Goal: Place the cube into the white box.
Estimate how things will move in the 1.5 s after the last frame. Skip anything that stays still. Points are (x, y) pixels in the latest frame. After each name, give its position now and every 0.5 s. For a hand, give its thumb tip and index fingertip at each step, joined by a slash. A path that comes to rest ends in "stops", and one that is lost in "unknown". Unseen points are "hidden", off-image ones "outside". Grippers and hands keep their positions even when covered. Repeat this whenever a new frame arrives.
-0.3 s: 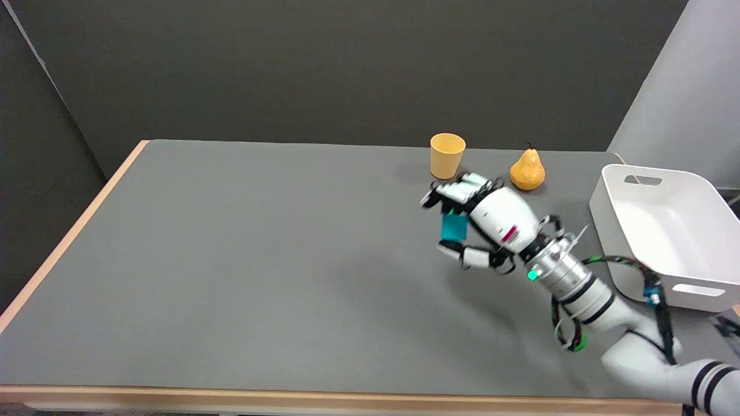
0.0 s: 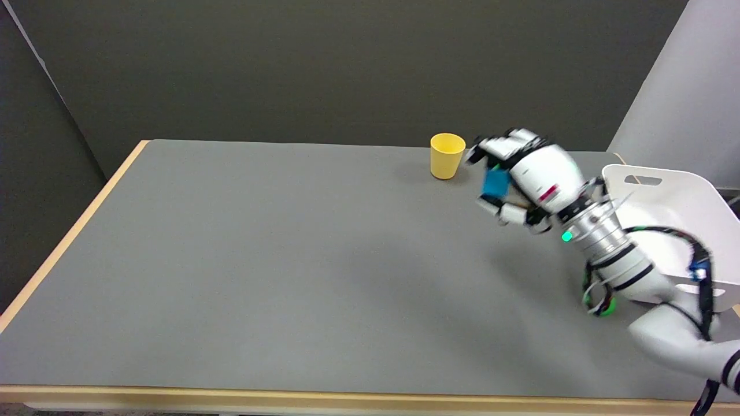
teal cube: (496, 184) (589, 145) (653, 154) (672, 194)
white robot hand: (481, 199)/(489, 164) (570, 160)/(582, 124) (635, 167)/(648, 134) (654, 209)/(665, 161)

